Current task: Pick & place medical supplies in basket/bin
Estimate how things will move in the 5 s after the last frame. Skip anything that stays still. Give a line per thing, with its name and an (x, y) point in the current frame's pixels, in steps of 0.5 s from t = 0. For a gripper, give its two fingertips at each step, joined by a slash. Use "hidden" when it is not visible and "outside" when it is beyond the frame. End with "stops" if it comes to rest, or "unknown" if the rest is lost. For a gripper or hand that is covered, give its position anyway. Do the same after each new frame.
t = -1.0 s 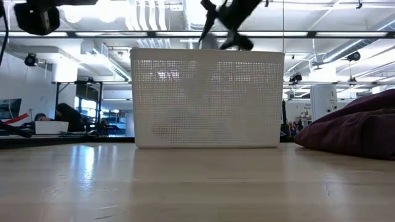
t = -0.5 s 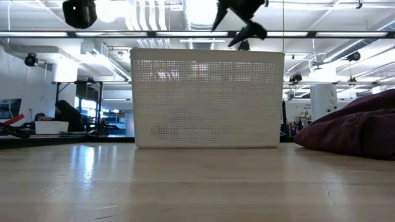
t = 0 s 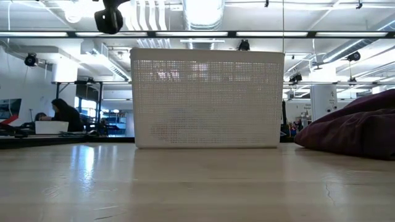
robot's left gripper: outside outside outside outside (97, 31)/(97, 31) (101, 38)/(101, 38) (101, 43)/(101, 43) (100, 55)/(100, 55) (100, 68)/(100, 68) stops
robot's right gripper: outside outside outside outside outside/(321, 16) (327, 16)/(309, 41) (328, 25)/(309, 47) (326, 31)/(307, 53) (312, 41)/(302, 60) stops

